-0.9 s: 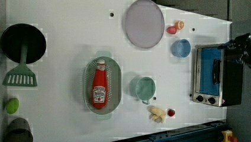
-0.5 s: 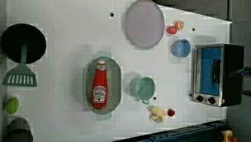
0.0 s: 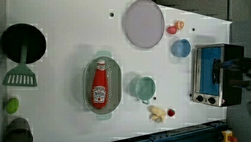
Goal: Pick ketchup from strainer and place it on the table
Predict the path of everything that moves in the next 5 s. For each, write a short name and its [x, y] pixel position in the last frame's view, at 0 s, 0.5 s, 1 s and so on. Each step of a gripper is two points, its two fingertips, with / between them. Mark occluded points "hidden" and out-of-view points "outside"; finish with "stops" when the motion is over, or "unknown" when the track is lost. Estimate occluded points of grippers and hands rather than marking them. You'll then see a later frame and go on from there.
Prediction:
red ketchup bottle: [100, 86] [100, 86] [100, 86] [100, 86] [100, 86] [99, 84] [100, 83] [108, 79] [126, 72] [143, 65] [179, 52]
robot gripper: [217, 65]/[229, 82] [160, 89]/[166, 99] [110, 106]/[112, 112] [101, 103]/[103, 107] [92, 105]/[96, 105] [88, 100]/[93, 99] [90, 97]/[95, 97] [98, 91]/[102, 92] [113, 83]/[117, 85] [128, 75]/[132, 79] [165, 60]/[175, 65]

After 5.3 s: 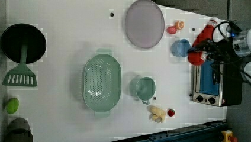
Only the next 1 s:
red ketchup bottle: [202, 44] [201, 49] [174, 58]
robot gripper: [188, 51]/[201, 56] [189, 55]/[201, 61] [167, 65]/[178, 72]

